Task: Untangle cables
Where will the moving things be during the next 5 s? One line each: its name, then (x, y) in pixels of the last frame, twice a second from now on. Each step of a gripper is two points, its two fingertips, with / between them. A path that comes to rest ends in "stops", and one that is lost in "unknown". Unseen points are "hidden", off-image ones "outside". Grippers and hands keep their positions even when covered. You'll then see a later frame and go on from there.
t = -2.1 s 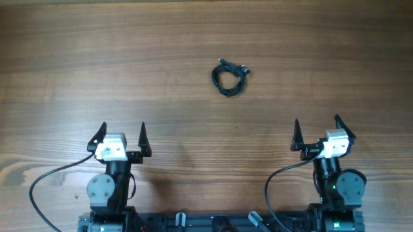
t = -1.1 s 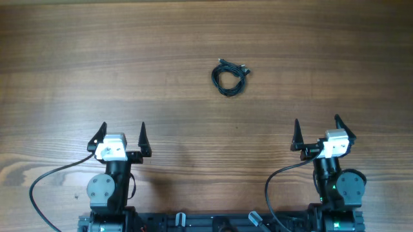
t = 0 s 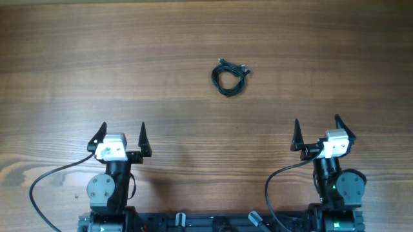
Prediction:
robot's left gripper: (106, 123)/(142, 123) (106, 123)/(142, 123) (104, 128)/(140, 127) (89, 106)/(132, 107) (95, 36)/(131, 41) outside outside outside (97, 1)/(144, 13) (93, 21)/(140, 31) (93, 30)/(139, 39)
robot's right gripper: (297, 120)/(334, 115) (297, 120)/(334, 115) (297, 120)/(334, 115) (297, 120)/(334, 116) (297, 120)/(334, 116) (297, 120)/(334, 115) (297, 120)/(334, 116) (306, 121)/(341, 122) (333, 92)/(380, 93) (320, 22)/(367, 16) (324, 4)/outside

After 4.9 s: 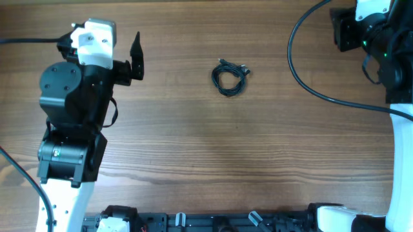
robot's left gripper: (89, 24)/(137, 34) (98, 34)/(142, 43) (96, 32)/(142, 42) (99, 32)/(144, 42) (101, 33)/(142, 41) (132, 40)/(166, 46) (172, 61)/(199, 70) (186, 67)/(210, 81) (193, 69)/(213, 78) (203, 78)/(220, 86) (210, 78)/(225, 84)
robot's right gripper: (331, 10)/(355, 2) outside outside (340, 12)/(390, 13) (341, 18)/(389, 25) (287, 26)/(326, 26) (268, 51)/(303, 49) (257, 65)/(287, 65) (273, 64)/(304, 72) (271, 67)/(303, 71) (267, 70)/(299, 74)

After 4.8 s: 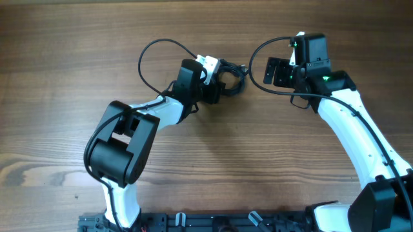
black cable bundle: (230, 77) (230, 79) (232, 86) (221, 72) (209, 59) (214, 57) (216, 58) (216, 59) (217, 62) (225, 65) (236, 66)
robot's left gripper: (209, 78)/(225, 85) (213, 79)/(222, 82) (218, 79)/(218, 79) (198, 58)/(198, 58) (199, 46)/(199, 46) (206, 42)/(206, 42) (212, 40)/(212, 40) (212, 41)/(212, 41) (208, 41)/(208, 41) (169, 39)/(169, 39) (136, 37)/(136, 37)
robot's right gripper: (268, 68)/(300, 72) (266, 70)/(297, 75) (266, 70)/(297, 75) (260, 68)/(290, 73) (239, 74)/(264, 75) (219, 75)/(238, 73) (219, 67)/(235, 67) (221, 61)/(228, 62) (224, 69)/(224, 69) (259, 70)/(260, 71) (282, 74)/(283, 74)

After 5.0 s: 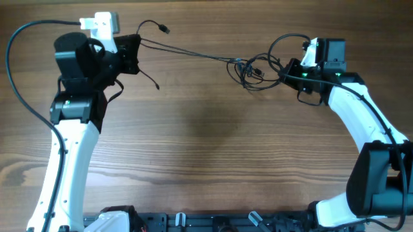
black cable bundle: (236, 66) (266, 78) (259, 82) (238, 77) (228, 75) (214, 75) (213, 78) (212, 79) (219, 87) (230, 93) (224, 96)
robot's left gripper: (136, 37)/(136, 37) (88, 39)/(88, 39) (106, 46)/(125, 45) (175, 58)/(189, 63) (211, 63)/(221, 73) (215, 64)/(223, 73) (223, 64)/(225, 66) (228, 66)/(228, 66) (216, 62)/(216, 62) (207, 54)/(209, 56) (222, 70)/(228, 77)
robot's right gripper: (282, 74)/(283, 74) (333, 83)/(334, 83) (288, 79)/(288, 79) (264, 57)/(265, 57) (252, 59)/(252, 59) (232, 60)/(232, 60) (230, 59)/(231, 59) (230, 59)/(230, 59) (248, 73)/(248, 73) (265, 75)/(265, 75) (252, 74)/(252, 74)

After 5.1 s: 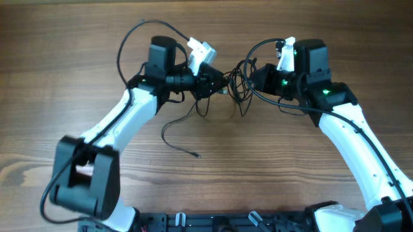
black cable bundle: (223, 96) (223, 97) (223, 97) (216, 92) (230, 103) (225, 101) (223, 101) (223, 98) (224, 94) (227, 101) (227, 106)
robot's left gripper: (223, 75)/(228, 81) (238, 87)/(242, 93) (242, 88)/(244, 92) (214, 72)/(214, 72) (191, 58)/(192, 58) (221, 73)/(227, 81) (222, 82)/(227, 88) (220, 84)/(220, 84) (162, 59)/(162, 59) (122, 57)/(122, 57) (112, 54)/(113, 54)
robot's right gripper: (252, 75)/(252, 76) (247, 75)/(247, 75) (243, 76)/(243, 76) (244, 77)/(244, 77) (263, 84)/(263, 84) (253, 80)/(253, 80) (249, 78)/(249, 78) (256, 83)/(256, 83) (273, 87)/(273, 87) (276, 93)/(276, 93) (280, 88)/(281, 88)

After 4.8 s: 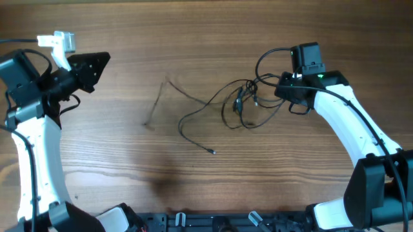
black cable bundle: (229, 105) (224, 107) (220, 108) (215, 110) (217, 105) (218, 105) (219, 104) (221, 105) (223, 102) (223, 100) (216, 95)
robot's left gripper: (109, 55)/(109, 55) (148, 56)/(153, 59) (193, 73)/(199, 77) (211, 84)/(216, 88) (213, 85)/(219, 89) (222, 86)/(227, 92) (217, 90)/(225, 97) (220, 91)/(224, 95) (220, 83)/(232, 94) (227, 82)/(235, 92) (223, 84)/(223, 84)
robot's right gripper: (287, 90)/(287, 90) (270, 80)/(271, 80) (257, 81)/(257, 81) (241, 83)/(241, 83) (243, 78)/(243, 78) (243, 78)/(243, 78) (242, 76)/(242, 76) (240, 76)/(240, 76) (240, 76)/(240, 76) (237, 73)/(237, 73) (239, 76)/(239, 76)

